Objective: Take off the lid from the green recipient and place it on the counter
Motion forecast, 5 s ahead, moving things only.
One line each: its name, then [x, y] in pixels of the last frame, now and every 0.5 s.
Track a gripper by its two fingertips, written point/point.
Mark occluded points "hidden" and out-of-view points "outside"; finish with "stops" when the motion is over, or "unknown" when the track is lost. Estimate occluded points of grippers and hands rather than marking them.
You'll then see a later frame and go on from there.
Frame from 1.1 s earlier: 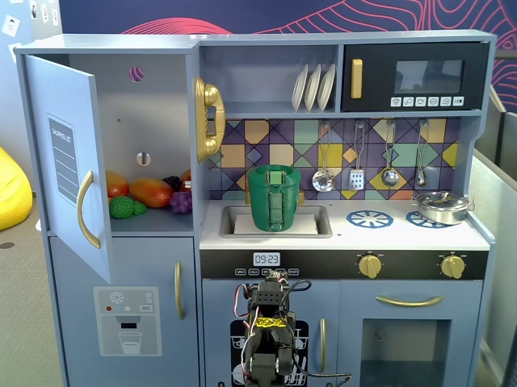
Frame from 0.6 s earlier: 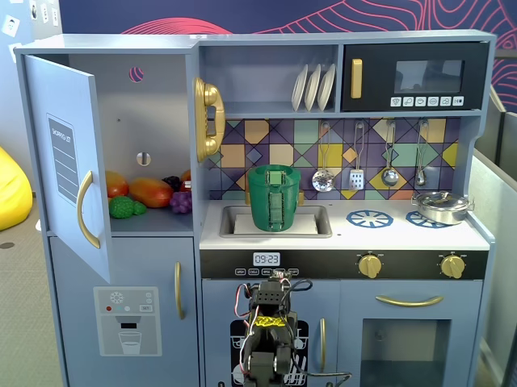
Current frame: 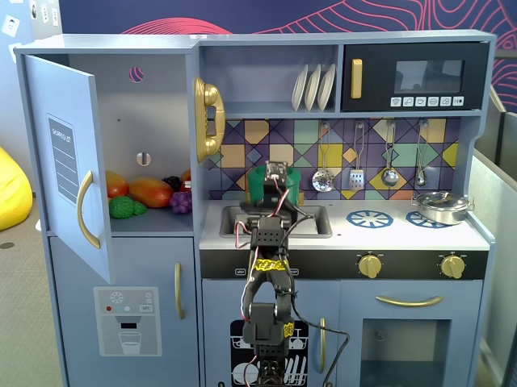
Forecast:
green lid: [274, 175] [274, 175] [274, 174] [274, 173] [274, 172] [270, 160] [332, 155] [370, 193] [369, 202] [368, 211] [368, 220]
robot gripper: [263, 197]/[280, 195] [264, 177]/[283, 177] [266, 174]/[283, 175] [268, 172]/[283, 173] [271, 170]/[284, 172] [264, 159]/[278, 159] [318, 157]/[332, 159] [355, 195]/[368, 197] [349, 202]/[364, 204] [343, 208]/[359, 211] [336, 214]/[355, 219]

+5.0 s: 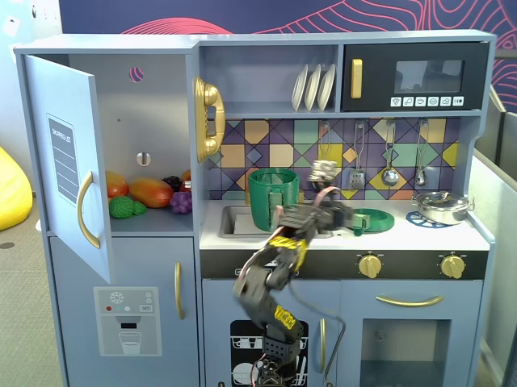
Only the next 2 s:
robot gripper: [336, 214]/[355, 219] [295, 249]/[306, 250] [271, 273]/[277, 273] [272, 279]/[277, 279] [272, 278]/[277, 278]

